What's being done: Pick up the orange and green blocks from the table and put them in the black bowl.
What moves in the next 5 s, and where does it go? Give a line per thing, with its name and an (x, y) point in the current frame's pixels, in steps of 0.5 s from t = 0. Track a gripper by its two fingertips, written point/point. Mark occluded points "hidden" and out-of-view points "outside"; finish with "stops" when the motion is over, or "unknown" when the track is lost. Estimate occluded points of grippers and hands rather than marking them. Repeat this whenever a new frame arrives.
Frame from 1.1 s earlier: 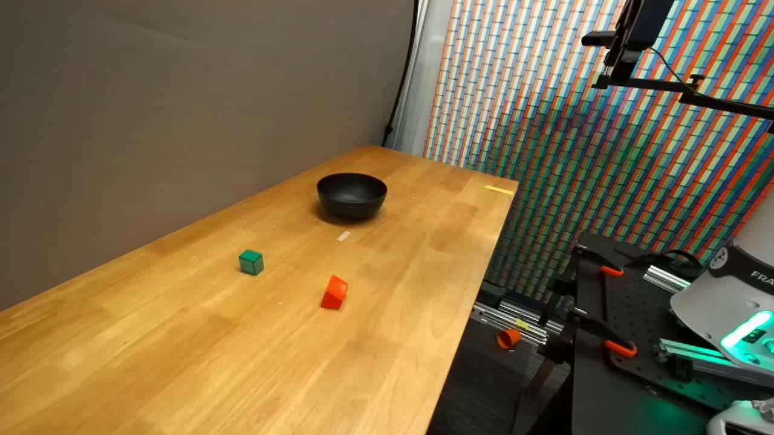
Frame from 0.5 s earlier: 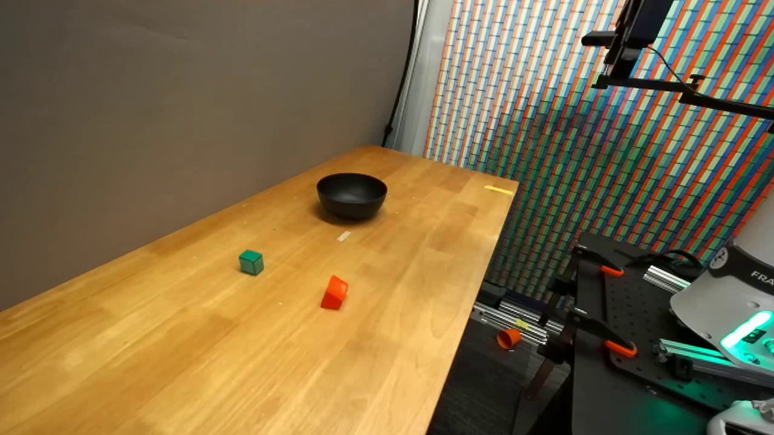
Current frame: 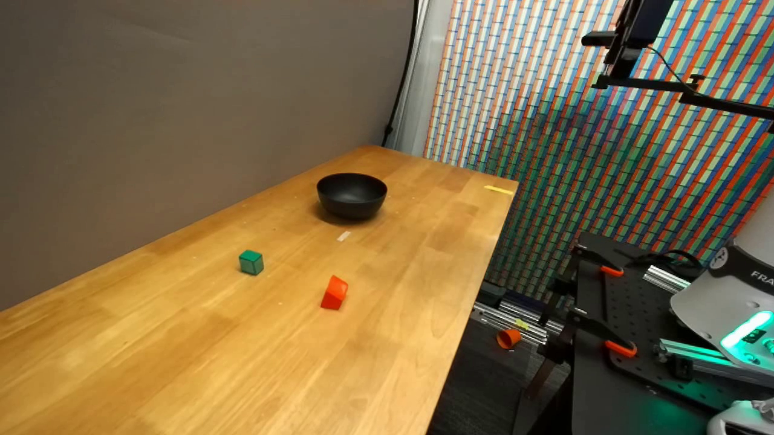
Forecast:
orange block: (334, 292) (334, 292) (334, 292) (334, 292) (334, 292) (334, 292) (334, 292) (339, 282) (358, 229) (366, 176) (356, 199)
gripper: (610, 63)/(615, 77) (583, 82)/(587, 96) (491, 148)/(494, 167) (424, 215)/(427, 241) (385, 255)/(385, 285) (365, 270)/(360, 301) (349, 275)/(339, 307) (340, 280)/(332, 303) (359, 237)/(351, 251) (371, 167)/(362, 179) (368, 165)/(352, 186)

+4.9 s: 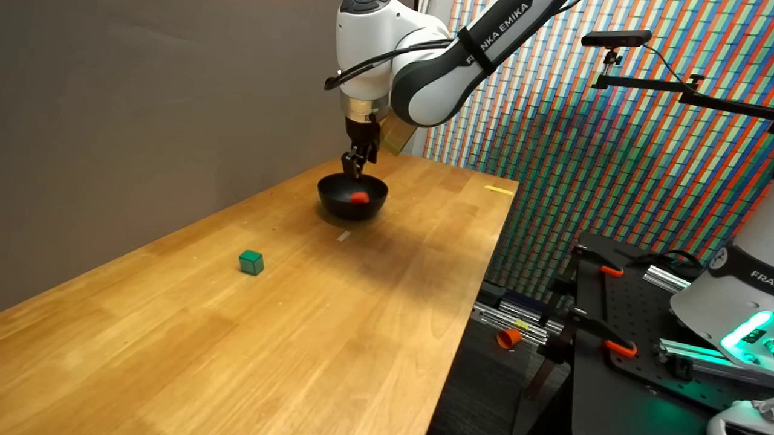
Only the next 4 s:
orange block: (359, 199) (350, 197) (350, 197) (350, 197) (350, 197) (350, 197) (350, 197) (346, 196) (342, 195)
green cube block: (250, 262) (250, 262) (250, 262) (251, 263) (251, 263) (286, 220) (327, 169) (347, 176) (359, 201)
gripper: (370, 162)/(358, 179) (337, 190)/(317, 214) (289, 229)/(266, 255) (273, 257)/(251, 288) (256, 259)/(244, 280) (273, 229)/(269, 239) (327, 162)/(322, 172) (366, 150)/(356, 169) (399, 153)/(387, 176)

